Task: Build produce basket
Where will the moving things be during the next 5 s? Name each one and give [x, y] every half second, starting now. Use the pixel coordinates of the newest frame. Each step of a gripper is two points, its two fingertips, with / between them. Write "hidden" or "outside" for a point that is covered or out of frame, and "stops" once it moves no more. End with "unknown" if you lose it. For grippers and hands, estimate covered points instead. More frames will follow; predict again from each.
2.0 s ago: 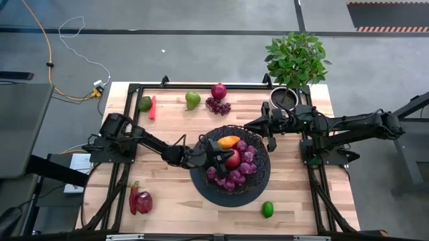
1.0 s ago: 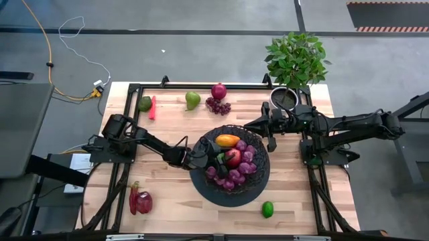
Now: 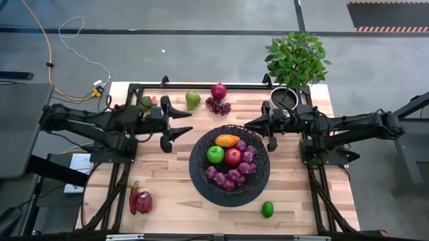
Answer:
robot's left gripper: [192, 115]/[193, 127] [189, 133]/[189, 133] [188, 129]/[188, 129] [187, 123]/[187, 123] [186, 120]/[186, 120] stops
robot's right gripper: [244, 126]/[244, 126] [244, 125]/[244, 125] [244, 125]/[244, 125] [224, 112]/[224, 112] [221, 104]/[228, 101] [227, 102]/[236, 102] [225, 103]/[233, 104] [224, 104]/[229, 105] [225, 105]/[228, 105] [226, 105]/[227, 105] [227, 94]/[228, 94]

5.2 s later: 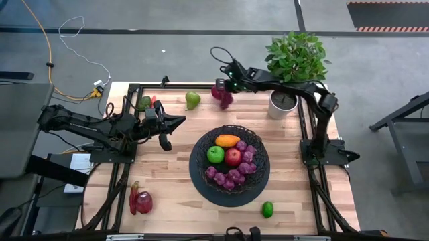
dark red grape bunch: [225, 98] [214, 95] [232, 122] [238, 137] [237, 137] [242, 141] [247, 146] [252, 148] [256, 148] [260, 147] [254, 144]
robot's right gripper: [225, 89]/[226, 89] [217, 83]/[218, 83] [238, 113]/[238, 112] [236, 130]/[236, 129] [236, 130]/[236, 129] [242, 127]/[242, 126] [254, 139]/[254, 138] [260, 140]/[261, 139] [260, 143]/[260, 142] [248, 139]/[248, 138] [242, 132]/[242, 132]

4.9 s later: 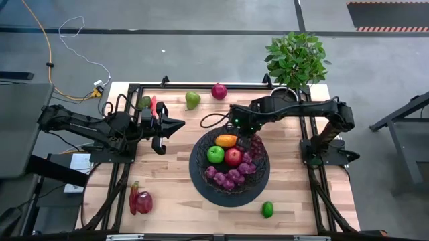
dark red grape bunch: [255, 145] [251, 143] [246, 139] [245, 138] stops
robot's right gripper: [243, 133]/[243, 132] [237, 134]/[237, 133] [234, 128]/[234, 127] [231, 130]/[231, 128] [232, 132]/[233, 124] [234, 143]/[234, 141] [238, 146]/[238, 146] [249, 142]/[249, 142] [248, 135]/[248, 135] [247, 130]/[247, 130] [249, 129]/[249, 129]

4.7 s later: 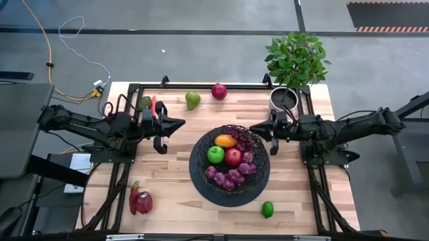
robot's left gripper: [185, 121]/[185, 121] [186, 121]/[186, 121] [186, 121]/[186, 121] [186, 119]/[186, 122] [184, 110]/[187, 123] [181, 102]/[187, 113] [156, 100]/[169, 103] [145, 116]/[157, 115] [148, 116]/[160, 114] [149, 116]/[161, 114] [152, 116]/[158, 115]

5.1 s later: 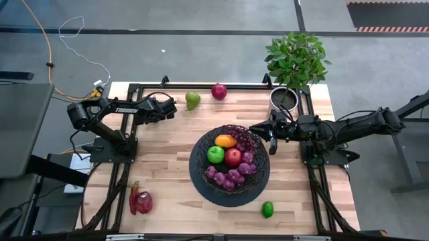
red plastic knife: hidden hidden [165, 94] [179, 80] [195, 112] [200, 126] [200, 126] [206, 131] [213, 138] [215, 136] [217, 135]
robot's left gripper: [152, 116]/[158, 115] [153, 117]/[157, 116] [165, 104]/[168, 104] [173, 87]/[175, 90] [192, 127]/[193, 130] [195, 134]/[196, 138] [195, 134]/[196, 139] [199, 133]/[200, 139] [204, 126]/[201, 131] [212, 133]/[208, 136] [211, 132]/[209, 136]

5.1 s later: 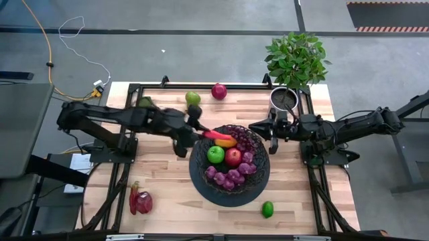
red plastic knife: [217, 135] [218, 133] [221, 135] [222, 137] [222, 136] [228, 135] [240, 137] [247, 141] [248, 138] [248, 143] [249, 147]
robot's left gripper: [210, 131]/[208, 135] [206, 128]/[206, 134] [214, 132]/[214, 137] [214, 131]/[214, 137] [214, 131]/[214, 137] [211, 120]/[211, 135] [198, 124]/[200, 137] [180, 123]/[180, 132] [180, 127]/[180, 128] [172, 119]/[172, 119] [172, 125]/[172, 125]
robot's right gripper: [248, 126]/[248, 126] [237, 129]/[237, 126] [224, 140]/[226, 128] [219, 143]/[221, 134] [220, 139]/[220, 137] [227, 135]/[227, 133] [245, 143]/[245, 140] [248, 146]/[248, 144] [245, 142]/[245, 140] [246, 144]/[245, 142] [249, 162]/[248, 159]

